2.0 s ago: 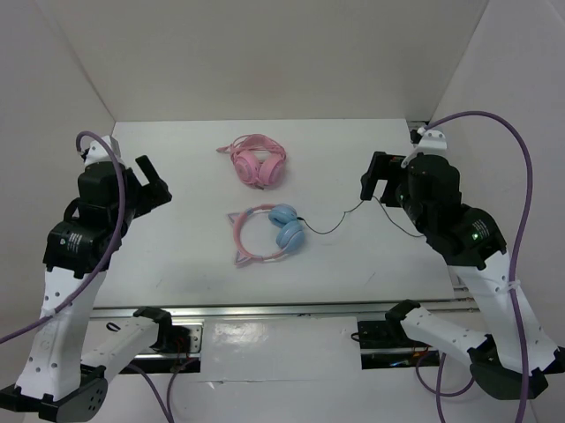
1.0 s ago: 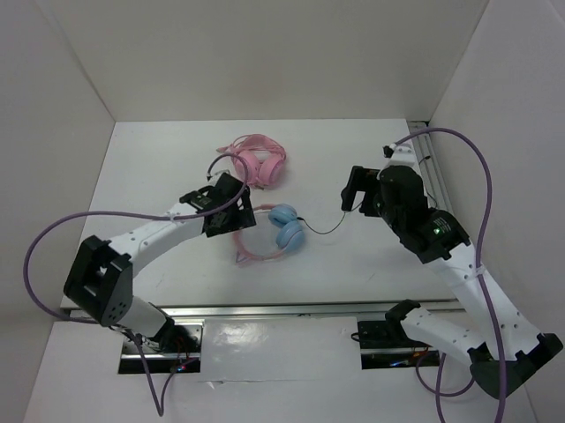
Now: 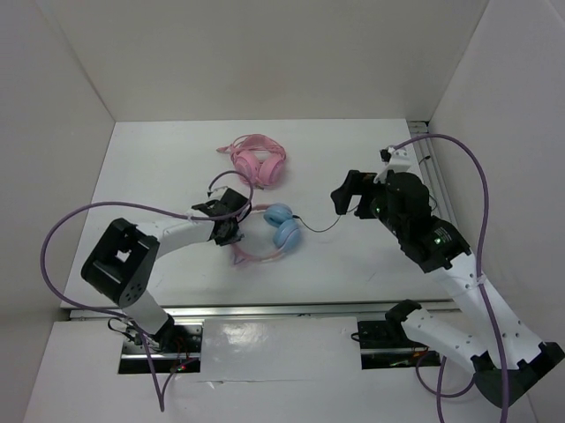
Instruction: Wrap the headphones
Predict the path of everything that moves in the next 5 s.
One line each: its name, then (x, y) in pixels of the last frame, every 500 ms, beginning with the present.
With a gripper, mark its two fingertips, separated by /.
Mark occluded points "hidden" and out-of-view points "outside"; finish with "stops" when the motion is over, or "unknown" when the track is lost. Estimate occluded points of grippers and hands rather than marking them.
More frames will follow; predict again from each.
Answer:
blue and pink cat-ear headphones with black cable: (266, 232) (250, 214) (229, 197) (219, 191) (216, 185) (229, 205) (289, 266) (277, 268) (278, 271) (277, 277) (261, 277)
robot's left gripper: (230, 241)/(234, 240) (209, 208)/(214, 208) (177, 198)/(182, 197) (167, 191)/(173, 190) (159, 185)/(165, 185) (189, 197)/(194, 198) (257, 231)/(260, 235) (247, 231)/(250, 236) (254, 237)/(257, 242) (251, 238)/(253, 242) (241, 234)/(244, 239)
robot's right gripper: (333, 193)/(364, 194) (315, 214)/(340, 204) (296, 210)/(314, 194) (286, 224)/(296, 207) (287, 214)/(287, 214) (308, 195)/(308, 195) (301, 228)/(301, 228) (292, 232)/(292, 232) (319, 213)/(319, 213) (295, 229)/(295, 229) (283, 236)/(283, 235)

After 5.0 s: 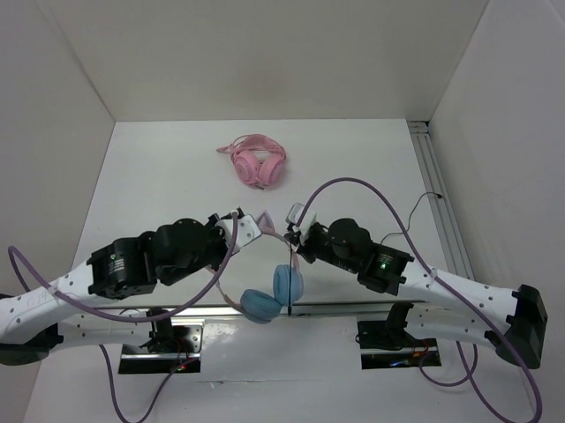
blue and pink cat-ear headphones with black cable: (261, 277) (274, 294) (288, 268) (297, 230) (302, 169) (282, 137) (242, 150) (243, 203) (270, 258) (274, 266) (270, 266)
robot's left gripper: (241, 233)/(244, 238) (262, 246)/(264, 251) (264, 218)/(268, 223) (262, 199)/(267, 203) (250, 156)/(256, 157) (227, 135)/(233, 133) (193, 155)/(198, 153) (199, 193)/(203, 192) (233, 239)/(237, 240) (235, 249)/(239, 251) (233, 244)/(237, 247)
robot's right gripper: (284, 235)/(284, 235) (275, 231)/(280, 219) (261, 235)/(264, 224) (251, 233)/(254, 223) (251, 247)/(252, 246) (252, 266)/(252, 266) (244, 269)/(244, 269) (261, 236)/(261, 236) (288, 206)/(288, 206) (305, 192)/(305, 192) (318, 174)/(318, 174)

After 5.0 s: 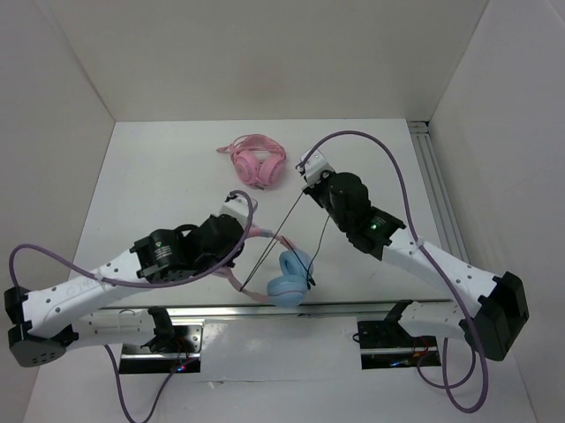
blue and pink cat-ear headphones with black cable: (270, 266) (260, 258) (253, 254) (267, 229) (287, 197) (292, 181) (285, 172) (270, 165) (265, 164) (258, 182) (255, 212)
robot's left gripper: (233, 242)/(237, 245) (224, 230)/(228, 233) (214, 222)/(218, 225) (215, 203)/(220, 204) (245, 178)/(251, 178) (240, 164)/(245, 164) (231, 161)/(237, 161) (215, 158)/(221, 157) (218, 161)/(223, 159) (213, 177)/(218, 176) (211, 206)/(216, 206)
robot's right gripper: (317, 175)/(317, 175) (302, 183)/(302, 183) (294, 188)/(294, 188) (267, 205)/(267, 205) (245, 221)/(245, 221) (249, 232)/(251, 230) (251, 239)/(254, 236) (258, 244)/(258, 244) (248, 271)/(248, 271) (235, 266)/(235, 266) (252, 266)/(252, 266)

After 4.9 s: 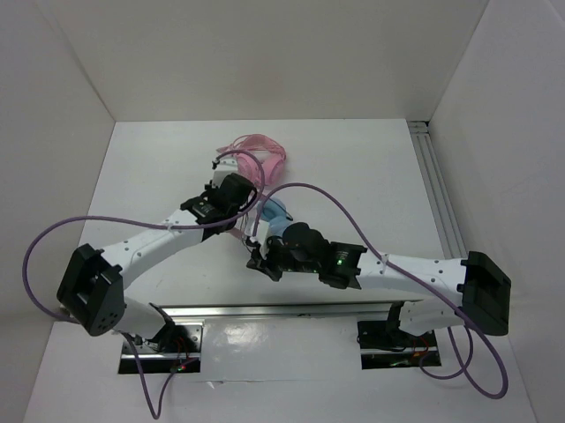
blue and pink cat-ear headphones with black cable: (260, 217) (235, 193) (242, 203) (257, 251) (265, 277) (265, 274) (264, 259) (261, 251) (256, 247) (252, 241) (247, 230)
robot's left gripper: (219, 203)/(224, 203) (191, 191)/(196, 189) (199, 198)/(203, 197) (234, 222)/(237, 224) (250, 239)/(253, 243) (250, 242)/(253, 246) (243, 225)/(245, 228) (241, 217)/(244, 220) (234, 211)/(237, 214) (227, 207)/(231, 210) (213, 204)/(217, 206)
robot's right gripper: (246, 265)/(246, 265) (256, 276)/(256, 276) (253, 275)/(253, 275) (265, 259)/(265, 259) (286, 240)/(286, 240) (292, 239)/(292, 239) (300, 226)/(300, 226) (303, 215)/(304, 214) (303, 215)/(311, 209) (302, 215)/(315, 206) (312, 196)/(340, 186)

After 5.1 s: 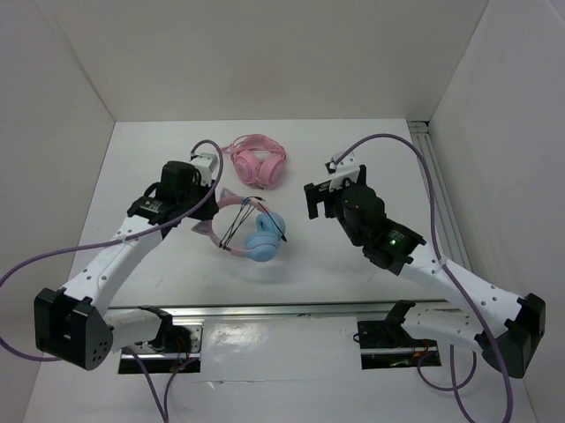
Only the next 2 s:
blue and pink cat-ear headphones with black cable: (245, 227) (264, 221) (267, 221) stops
robot's left gripper: (214, 207)/(218, 208) (231, 212)/(235, 212) (232, 217)/(236, 216) (219, 215)/(245, 211) (184, 183)/(215, 179)
robot's right gripper: (308, 192)/(340, 180) (306, 192)/(338, 180) (307, 193)/(340, 180) (306, 190)/(339, 176) (332, 177)/(368, 171)

